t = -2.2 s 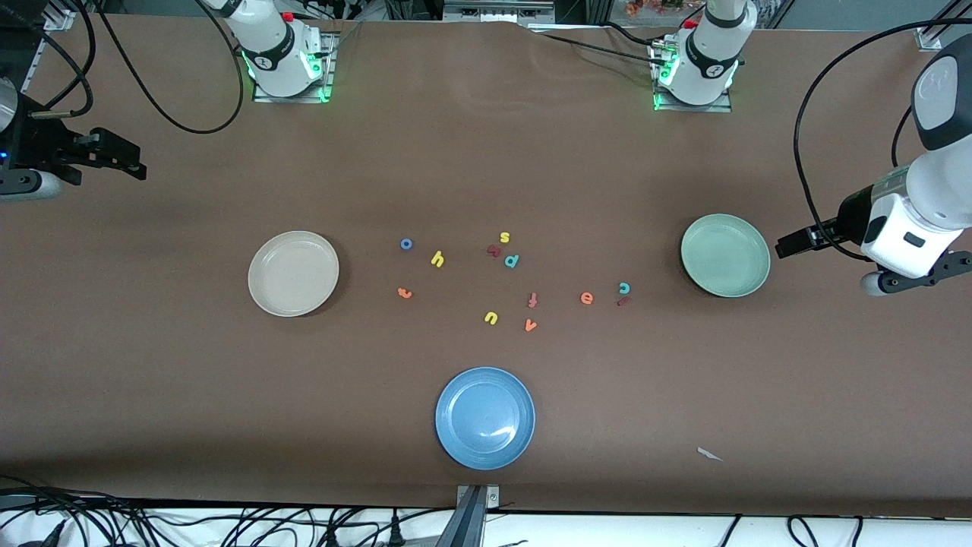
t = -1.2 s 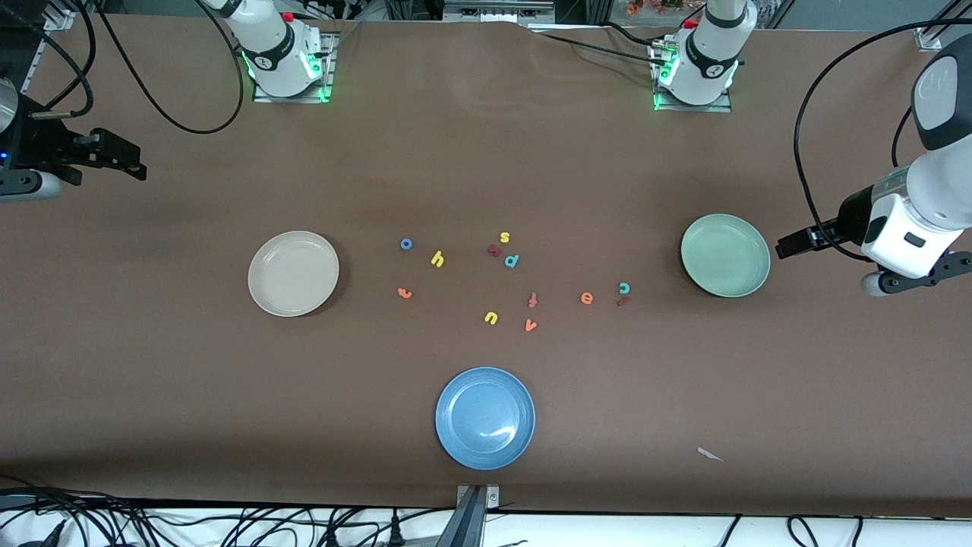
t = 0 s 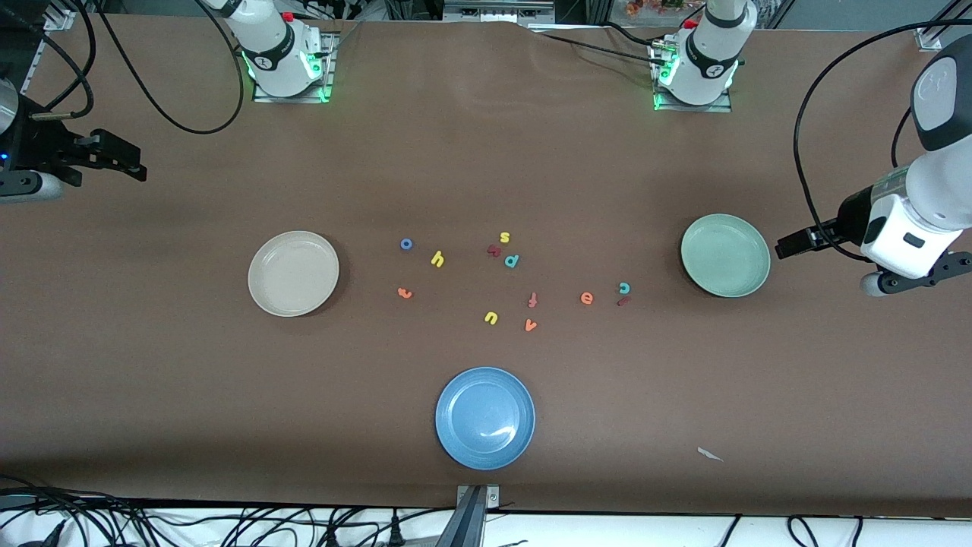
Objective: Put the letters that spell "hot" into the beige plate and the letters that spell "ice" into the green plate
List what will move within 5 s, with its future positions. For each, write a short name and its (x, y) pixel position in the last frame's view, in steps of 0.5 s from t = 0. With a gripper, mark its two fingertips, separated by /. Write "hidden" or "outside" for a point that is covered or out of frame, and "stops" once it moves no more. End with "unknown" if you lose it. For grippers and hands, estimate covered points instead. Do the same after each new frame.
robot's left gripper: (778, 251)/(828, 238) (778, 252)/(828, 238) (777, 252)/(826, 239) (777, 253)/(826, 240) (774, 254)/(824, 241) (712, 276)/(760, 266) (648, 300)/(691, 293) (625, 297)/(662, 289) (615, 290)/(646, 285) (611, 291)/(635, 286) (614, 291)/(627, 288)

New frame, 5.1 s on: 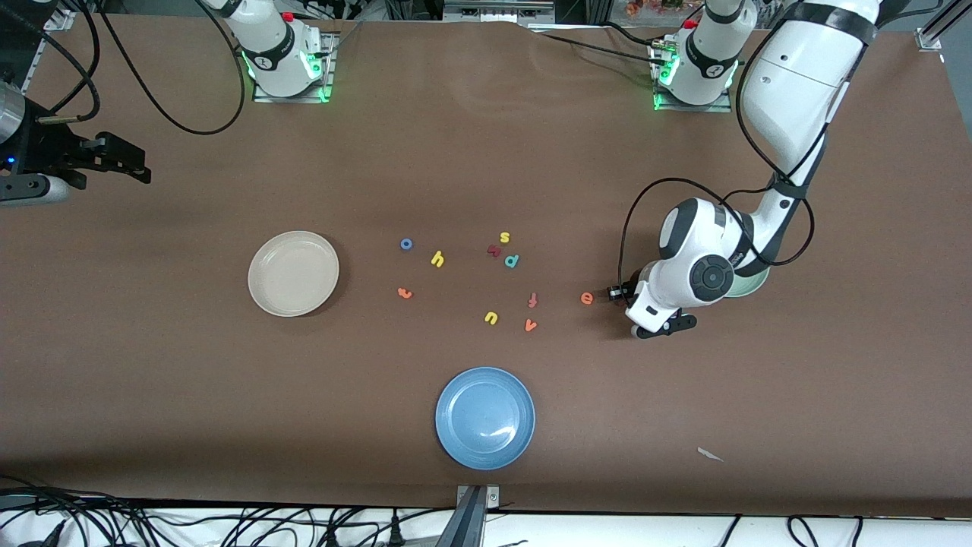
teal letter c: (624, 287) (638, 280) (677, 264) (721, 247) (714, 247) (706, 246) (706, 246) hidden hidden hidden hidden
robot's left gripper: (615, 291)/(626, 289) (619, 291)/(628, 289) (683, 254)/(694, 253) (724, 247)/(734, 246) (707, 249)/(722, 247) (709, 272)/(747, 266) (653, 313)/(687, 294) (618, 319)/(647, 300) (610, 313)/(638, 296) (607, 309)/(632, 295) (611, 306)/(628, 297)

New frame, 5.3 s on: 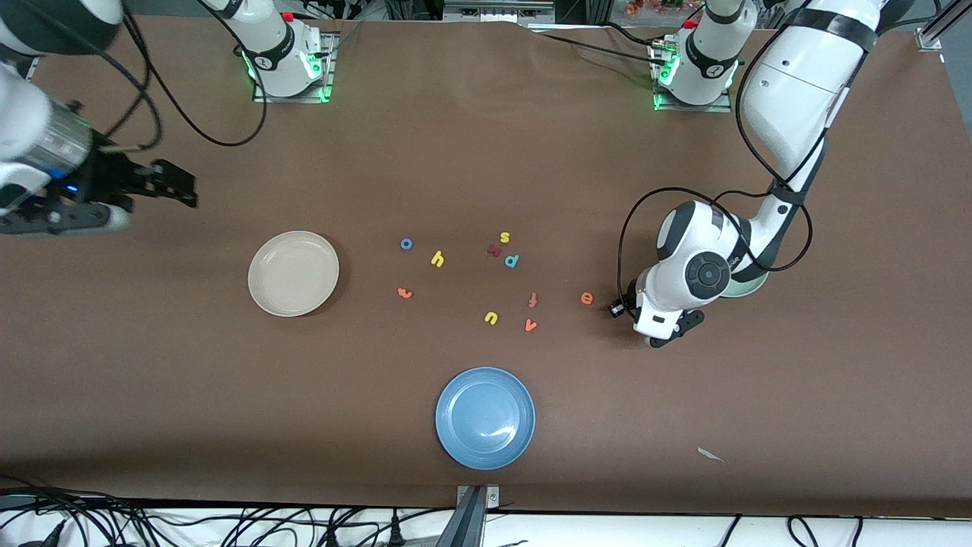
robot's left gripper: (614, 305)/(625, 299) (623, 303)/(634, 297) (685, 272)/(699, 267) (752, 248)/(766, 245) (726, 252)/(738, 251) (727, 265)/(762, 259) (665, 280)/(704, 266) (591, 302)/(625, 285) (577, 311)/(607, 295) (570, 307)/(597, 293) (570, 307)/(595, 293)
robot's right gripper: (132, 206)/(191, 201) (276, 238)/(331, 237) (320, 263)/(369, 262) (365, 246)/(408, 245) (372, 232)/(411, 229) (381, 234)/(419, 231) (385, 237)/(423, 233) (385, 241)/(422, 237) (394, 244)/(417, 241) (402, 245)/(413, 243) (363, 256)/(375, 254)

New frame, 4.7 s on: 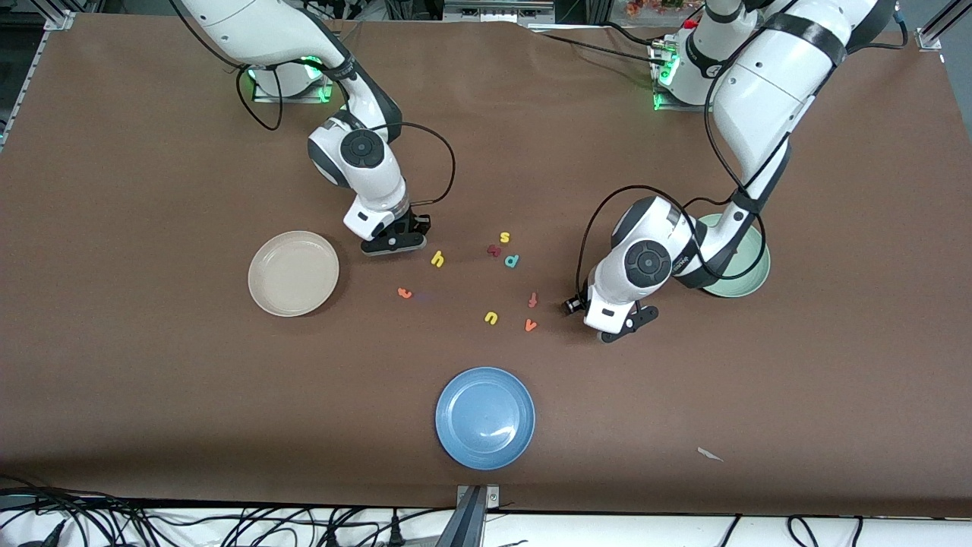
orange letter e: hidden hidden hidden hidden hidden hidden (748, 234) (732, 238) (724, 236) stops
robot's left gripper: (569, 306)/(595, 293) (570, 307)/(594, 294) (576, 306)/(586, 300) (583, 310)/(593, 304) (643, 287)/(654, 282) (732, 238)/(746, 236) (729, 235)/(740, 234) (720, 240)/(739, 238) (783, 246)/(829, 241) (837, 234)/(892, 228) (843, 234)/(900, 228)
robot's right gripper: (400, 246)/(412, 245) (331, 261)/(344, 259) (276, 276)/(301, 270) (315, 278)/(356, 268) (378, 294)/(417, 286) (388, 299)/(424, 291) (392, 299)/(423, 293) (395, 300)/(416, 295) (400, 300)/(413, 297) (348, 299)/(362, 295) (285, 283)/(303, 277)

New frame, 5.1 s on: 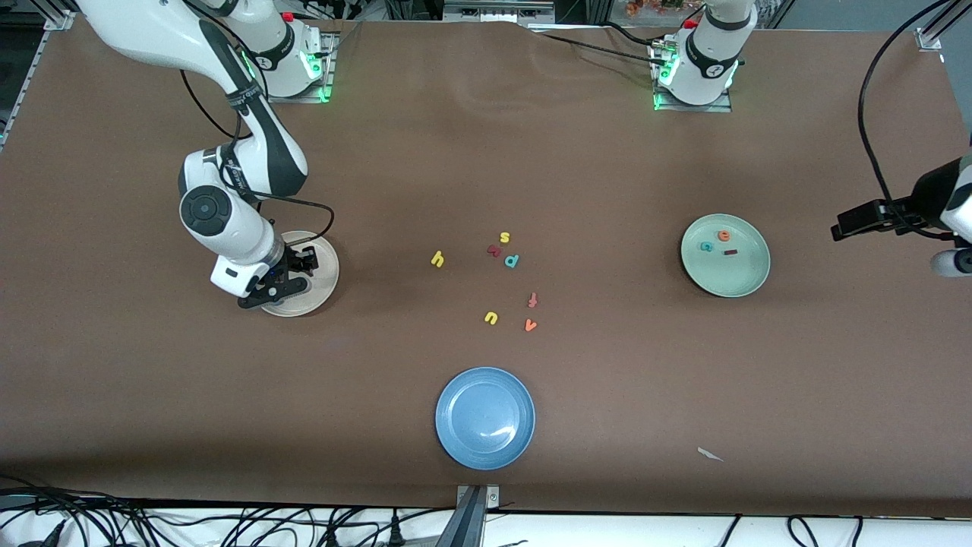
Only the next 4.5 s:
yellow letter h: (437, 258) (437, 258) (437, 258) (437, 258) hidden hidden hidden hidden hidden (308, 277)
robot's right gripper: (283, 281)/(306, 274) (315, 278)/(357, 270) (400, 265)/(440, 262) (421, 263)/(459, 262) (428, 266)/(453, 265) (435, 267)/(447, 266) (383, 272)/(397, 271) (292, 277)/(307, 273) (267, 274)/(307, 265) (216, 246)/(267, 239)

